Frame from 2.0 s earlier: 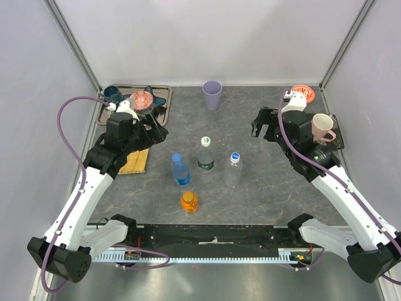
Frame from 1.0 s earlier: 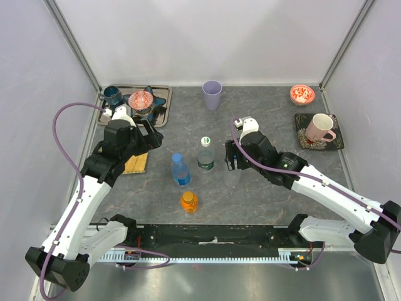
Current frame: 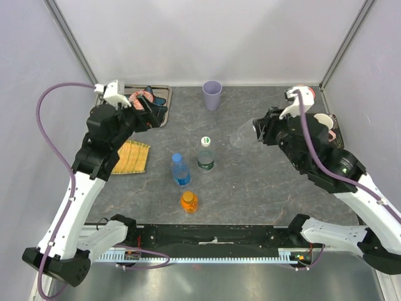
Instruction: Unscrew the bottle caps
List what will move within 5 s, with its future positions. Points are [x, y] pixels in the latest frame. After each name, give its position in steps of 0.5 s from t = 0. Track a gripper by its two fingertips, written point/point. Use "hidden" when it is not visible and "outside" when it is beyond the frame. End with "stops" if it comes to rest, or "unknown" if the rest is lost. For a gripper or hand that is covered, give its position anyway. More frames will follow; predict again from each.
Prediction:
clear unlabelled plastic bottle: [246, 134] [221, 110] [201, 112] [192, 120] [191, 126] [191, 128] [195, 126] [196, 122] [196, 122] [196, 124] [197, 130]
robot's left gripper: [148, 112]/[166, 107] [190, 86]/[199, 97] [197, 98]/[205, 115] [204, 107]/[210, 121] [203, 113]/[210, 129] [206, 121]/[209, 133] [203, 117]/[211, 128] [202, 110]/[213, 122] [201, 109]/[213, 121] [200, 111]/[212, 123] [207, 118]/[216, 132]
robot's right gripper: [255, 120]/[264, 120] [249, 82]/[255, 83] [224, 90]/[227, 91] [215, 95]/[218, 96] [213, 97]/[215, 97] [211, 101]/[214, 101] [227, 78]/[239, 78] [214, 85]/[226, 87] [213, 88]/[221, 89] [213, 91]/[218, 92] [216, 96]/[220, 95]

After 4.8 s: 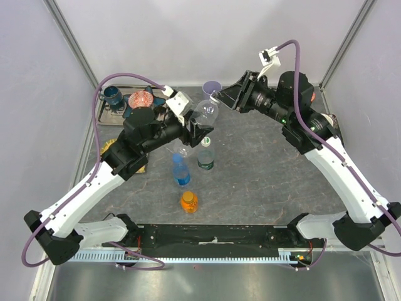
clear unlabelled plastic bottle: [196, 127] [199, 137] [198, 144] [197, 147] [199, 129] [198, 120] [198, 121] [199, 123] [199, 124] [199, 124] [202, 130]
blue and white bottle cap: [216, 97] [219, 106] [221, 117] [222, 124] [217, 98] [212, 88] [212, 90] hidden hidden hidden [217, 101]
robot's left gripper: [203, 115]/[214, 128] [214, 128]/[212, 142] [212, 147]/[202, 160] [214, 142]/[206, 154] [211, 117]/[215, 131] [200, 106]/[212, 118] [204, 111]/[216, 123] [204, 111]/[216, 123] [205, 111]/[216, 123] [205, 113]/[216, 125] [206, 115]/[217, 127]
robot's right gripper: [214, 94]/[219, 94] [219, 105]/[222, 101] [221, 134]/[221, 125] [223, 127]/[226, 113] [228, 92]/[242, 81] [215, 88]/[231, 87] [207, 86]/[221, 86] [208, 88]/[217, 88] [206, 90]/[218, 90] [210, 90]/[216, 90] [211, 92]/[216, 92]

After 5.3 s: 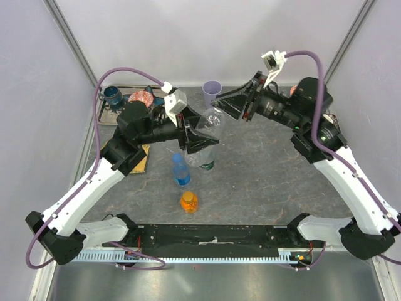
clear unlabelled plastic bottle: [206, 136] [200, 157] [200, 156] [203, 142] [206, 127] [201, 123] [202, 125] [204, 129] [210, 138] [208, 158] [201, 164]
blue and white bottle cap: [219, 106] [226, 131] [227, 130] [223, 113] [217, 93] [211, 92] hidden hidden [221, 107] [227, 131] [226, 141]
robot's left gripper: [215, 125]/[220, 140] [220, 151]/[209, 165] [219, 155]/[207, 166] [224, 144]/[216, 155] [208, 114]/[218, 125] [203, 113]/[215, 124] [206, 114]/[218, 125] [205, 114]/[217, 126] [221, 127]/[226, 143] [224, 158]/[212, 172] [219, 163]/[205, 176]
robot's right gripper: [212, 102]/[216, 98] [219, 135]/[217, 126] [220, 139]/[218, 130] [230, 105]/[236, 85] [220, 89]/[237, 87] [212, 87]/[228, 86] [209, 90]/[218, 89] [209, 91]/[216, 91] [213, 103]/[217, 99] [222, 139]/[221, 129] [223, 149]/[220, 138]

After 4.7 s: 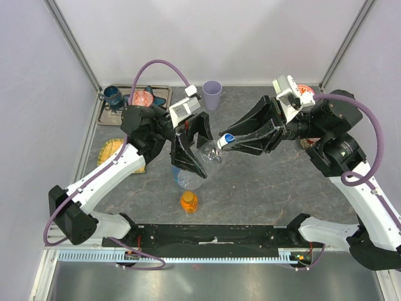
clear unlabelled plastic bottle: [202, 164] [200, 164] [200, 161] [204, 138] [204, 123] [200, 118] [200, 120] [202, 128] [200, 144] [196, 153] [195, 151]
blue and white bottle cap: [226, 140] [226, 142] [223, 136] [221, 107] hidden hidden [212, 92] [215, 98] [221, 118] [224, 137] [225, 135]
robot's left gripper: [221, 161]/[207, 174] [219, 163]/[205, 175] [218, 158]/[206, 171] [221, 138]/[218, 152] [205, 107]/[217, 118] [203, 108]/[217, 119] [203, 108]/[216, 119] [206, 114]/[218, 126] [217, 137]/[211, 154] [214, 151]/[202, 166] [214, 148]/[202, 163]
robot's right gripper: [222, 145]/[220, 135] [222, 147]/[220, 136] [222, 137]/[220, 120] [222, 104]/[230, 88] [220, 73]/[236, 72] [205, 82]/[220, 82] [208, 84]/[214, 84] [210, 91]/[216, 89] [219, 120]/[220, 111] [221, 144]/[217, 134] [222, 140]/[220, 130]

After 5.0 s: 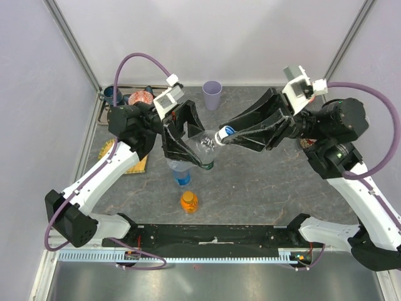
clear unlabelled plastic bottle: [195, 150] [191, 146] [182, 144] [180, 146] [182, 146] [183, 146] [192, 139] [201, 141] [208, 136] [219, 121] [229, 106]
blue and white bottle cap: [226, 134] hidden hidden hidden hidden [248, 159] stops
robot's left gripper: [214, 147]/[202, 161] [211, 139]/[204, 153] [191, 130]/[194, 147] [190, 133]/[195, 148] [190, 135]/[195, 150] [191, 136]/[196, 150] [204, 129]/[207, 142] [216, 134]/[218, 147] [218, 132]/[220, 145] [219, 131]/[221, 145] [194, 114]/[209, 129]
robot's right gripper: [223, 136]/[221, 125] [251, 96]/[257, 95] [244, 155]/[251, 155] [250, 158]/[255, 159] [245, 157]/[255, 159] [245, 140]/[261, 142] [246, 92]/[261, 89] [225, 105]/[236, 99] [223, 114]/[232, 106] [221, 115]/[224, 112] [239, 93]/[246, 92]

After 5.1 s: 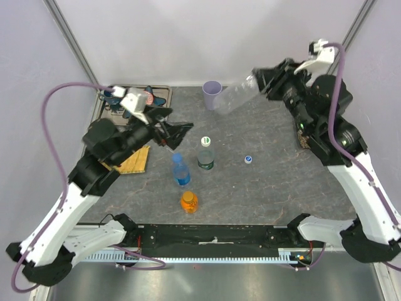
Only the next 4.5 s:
clear unlabelled plastic bottle: [239, 94] hidden hidden hidden hidden hidden hidden hidden [257, 110] [257, 110]
robot's left gripper: [174, 110]/[192, 122] [161, 127]/[180, 137] [166, 136]/[183, 146] [168, 138]/[185, 149] [170, 139]/[187, 150] [172, 142]/[188, 152] [171, 142]/[188, 153] [163, 140]/[182, 149] [155, 140]/[174, 149] [155, 143]/[174, 152]
robot's right gripper: [255, 70]/[263, 71] [259, 89]/[266, 90] [259, 90]/[266, 92] [260, 93]/[266, 94] [257, 94]/[268, 96] [255, 97]/[270, 100] [256, 95]/[272, 99] [222, 101]/[241, 99] [196, 136]/[214, 129] [197, 143]/[212, 136]

